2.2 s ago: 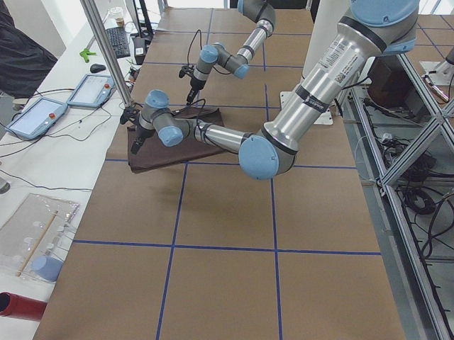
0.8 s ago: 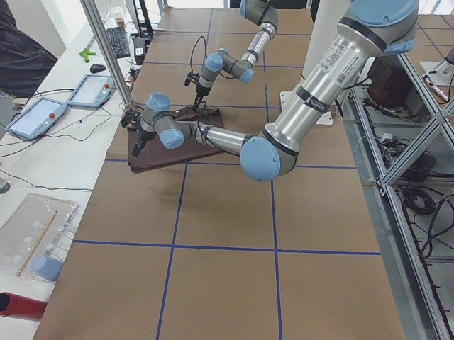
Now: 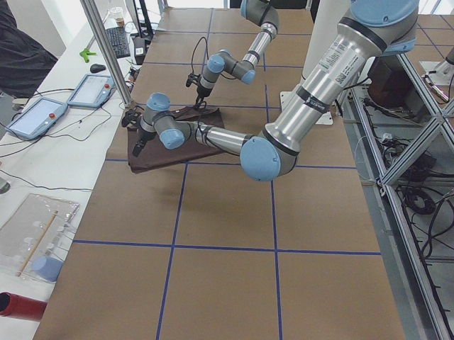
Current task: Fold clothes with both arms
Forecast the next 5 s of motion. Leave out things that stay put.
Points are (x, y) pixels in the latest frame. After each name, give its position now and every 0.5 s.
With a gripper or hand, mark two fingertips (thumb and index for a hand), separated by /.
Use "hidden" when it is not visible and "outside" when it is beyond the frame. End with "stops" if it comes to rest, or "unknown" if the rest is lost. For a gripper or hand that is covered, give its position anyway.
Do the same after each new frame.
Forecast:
dark brown shirt: (175, 140) (176, 139) (196, 123) (215, 108) (221, 106) stops
robot's left gripper: (136, 155)/(145, 142) (137, 155)/(145, 142) (138, 154)/(146, 141) (139, 151)/(147, 138) (140, 149)/(149, 136) (141, 149)/(149, 136) stops
robot's right gripper: (195, 109)/(196, 109) (196, 106)/(196, 106) (213, 97)/(213, 97) (239, 87)/(239, 86) (246, 85)/(246, 85) (247, 86)/(247, 82) (255, 91)/(253, 81) (262, 93)/(260, 86) (264, 93)/(263, 88) (262, 91)/(262, 90) (261, 88)/(261, 88)

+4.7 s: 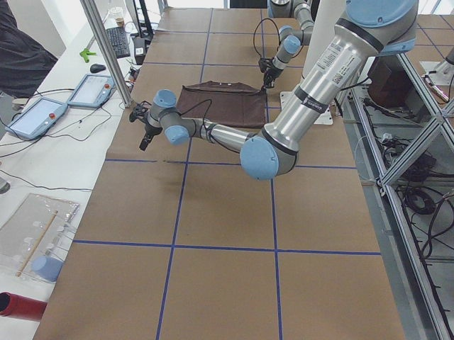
robot's left gripper: (143, 149)/(152, 136) (144, 149)/(153, 136) (145, 148)/(154, 135) (170, 137)/(176, 123) (220, 126)/(221, 110) (249, 124)/(246, 116) (256, 126)/(253, 119) (262, 125)/(260, 118) (268, 126)/(265, 119) (268, 123)/(267, 120) (267, 121)/(267, 121)
robot's right gripper: (262, 90)/(262, 90) (262, 88)/(262, 87) (261, 89)/(261, 83) (258, 86)/(257, 79) (251, 81)/(253, 77) (247, 79)/(250, 75) stops

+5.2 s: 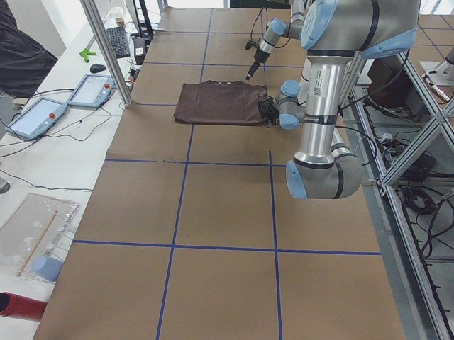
dark brown shirt: (221, 103) (221, 103) (221, 103) (221, 103) (221, 103) (221, 103) (221, 102) (221, 101) (232, 102) (241, 104) (235, 106)
robot's left gripper: (267, 121)/(267, 120) (267, 120)/(267, 119) (268, 120)/(268, 119) (267, 120)/(267, 120) (267, 120)/(267, 120) (267, 120)/(267, 119) (267, 119)/(267, 119) (268, 111)/(268, 111) (279, 87)/(279, 87) (270, 89)/(270, 88) (243, 97)/(243, 97)
robot's right gripper: (247, 80)/(250, 76) (246, 87)/(250, 82) (249, 91)/(253, 84) (251, 91)/(255, 85) (252, 91)/(255, 88) (252, 91)/(254, 88) (253, 89)/(253, 89) (253, 87)/(253, 86) (262, 68)/(262, 68) (257, 69)/(258, 68) (234, 75)/(234, 75)

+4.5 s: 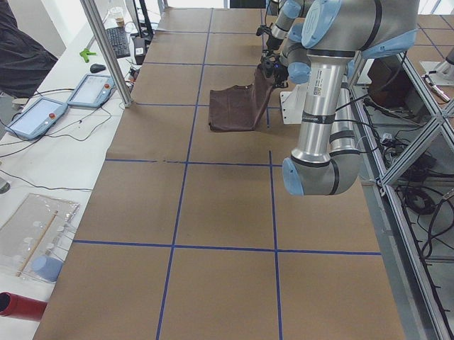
dark brown shirt: (241, 103) (236, 106) (231, 108) (230, 108) (229, 108) stops
robot's left gripper: (272, 88)/(272, 88) (244, 97)/(244, 97) (224, 106)/(224, 106) (213, 117)/(213, 117) (211, 120)/(211, 115) (209, 123)/(210, 110) stops
robot's right gripper: (258, 69)/(259, 68) (236, 74)/(236, 74) (219, 87)/(219, 87) (216, 91)/(217, 91) (214, 92)/(216, 89) (215, 94)/(219, 87) (224, 101)/(226, 92) (224, 102)/(224, 91) (213, 95)/(212, 84) (196, 85)/(197, 73) (192, 79)/(193, 70)

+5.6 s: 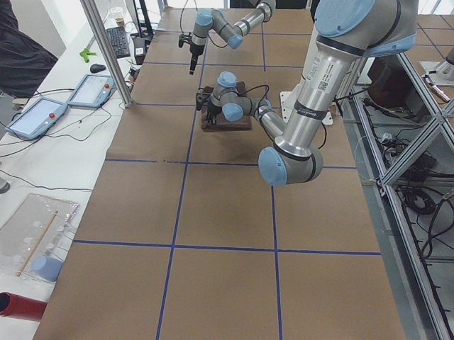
hand on the left: outside outside outside outside outside outside outside (81, 54)/(86, 55) (74, 53)/(79, 55) (65, 51)/(69, 56) (63, 51)/(67, 56)
robot's left gripper: (208, 127)/(207, 121) (207, 129)/(207, 124) (207, 126)/(207, 126) (205, 128)/(205, 128) (202, 129)/(202, 129) (195, 131)/(196, 123) (194, 132)/(196, 118) (194, 132)/(196, 118) (194, 131)/(196, 118) (194, 130)/(196, 117) (197, 127)/(200, 113)
robot's right gripper: (191, 74)/(193, 66) (192, 74)/(193, 66) (192, 74)/(194, 66) (192, 74)/(194, 66) (192, 74)/(194, 66) (194, 78)/(196, 69) (205, 92)/(205, 82) (211, 96)/(210, 85) (204, 92)/(203, 79) (196, 79)/(194, 67) (194, 53)/(192, 43)

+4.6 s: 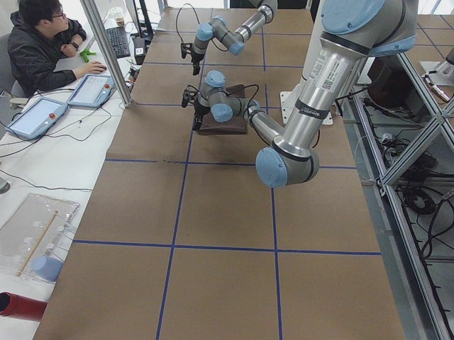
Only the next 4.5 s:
robot's left gripper: (194, 130)/(196, 116) (196, 127)/(200, 114) (182, 152)/(193, 140) (176, 198)/(190, 181) (194, 238)/(202, 214) (208, 248)/(213, 223) (204, 241)/(209, 216) (200, 237)/(206, 212) stops
robot's right gripper: (194, 75)/(193, 63) (196, 46)/(194, 37) (206, 21)/(203, 13) (227, 11)/(224, 4) (236, 8)/(235, 2) stops

